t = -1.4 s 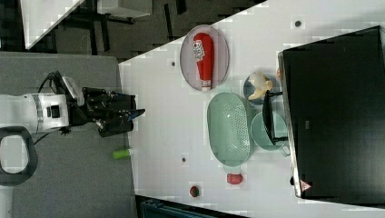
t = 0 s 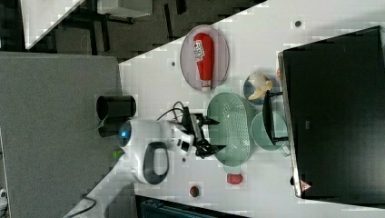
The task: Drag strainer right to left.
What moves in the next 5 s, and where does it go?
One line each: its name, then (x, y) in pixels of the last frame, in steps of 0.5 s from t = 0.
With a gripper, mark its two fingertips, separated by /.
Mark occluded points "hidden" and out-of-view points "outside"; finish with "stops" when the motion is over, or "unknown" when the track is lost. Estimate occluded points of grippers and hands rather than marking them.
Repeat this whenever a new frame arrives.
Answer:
green oval strainer: (230, 129) (226, 129) (222, 129) (219, 129) (206, 131) (194, 132) (181, 134) (170, 135) (163, 134) (159, 132) (159, 132)
robot gripper: (220, 123)/(227, 146) (218, 121)/(225, 144) (217, 120)/(223, 142) (216, 118)/(221, 140) (204, 120)/(208, 141) (192, 121)/(194, 141) (180, 123)/(180, 142) (171, 124)/(172, 143) (166, 123)/(167, 142) (160, 122)/(162, 141) (156, 127)/(158, 145)

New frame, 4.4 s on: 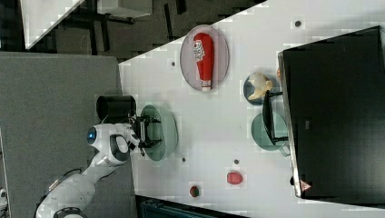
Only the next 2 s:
robot gripper: (161, 122)/(162, 140) (157, 126)/(159, 144) (157, 126)/(163, 149) (161, 123)/(173, 154) (165, 121)/(182, 158)

